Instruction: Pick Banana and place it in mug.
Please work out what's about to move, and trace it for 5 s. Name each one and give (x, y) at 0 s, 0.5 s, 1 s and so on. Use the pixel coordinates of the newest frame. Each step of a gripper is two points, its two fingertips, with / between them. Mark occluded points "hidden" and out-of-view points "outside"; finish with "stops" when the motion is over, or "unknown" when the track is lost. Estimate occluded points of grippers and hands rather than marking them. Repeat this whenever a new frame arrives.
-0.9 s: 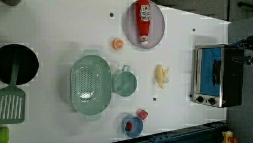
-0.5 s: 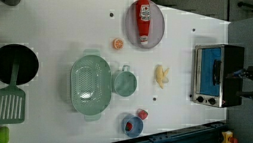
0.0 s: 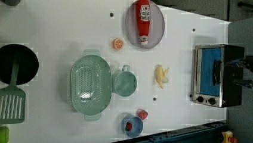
yellow peeled toy banana: (161, 76) (161, 76) (161, 76) (161, 76) (164, 75) (170, 70) (178, 69) (186, 68) (168, 73) (143, 82) (136, 82)
black robot gripper: (225, 64)/(233, 82) (197, 67)/(207, 77) (169, 70)/(181, 74) (156, 77)/(167, 78) (155, 78)/(165, 79) (162, 74)/(169, 74) (168, 73)/(175, 74) (173, 73)/(182, 74) (155, 78)/(163, 79) (132, 85)/(139, 87) (134, 86)/(142, 88)

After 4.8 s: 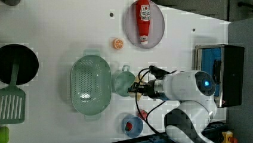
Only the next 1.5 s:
yellow peeled toy banana: (137, 88) (136, 73) (135, 59) (134, 55)
black robot gripper: (128, 90)/(134, 91) (143, 79)/(154, 85) (159, 69)/(174, 79) outside

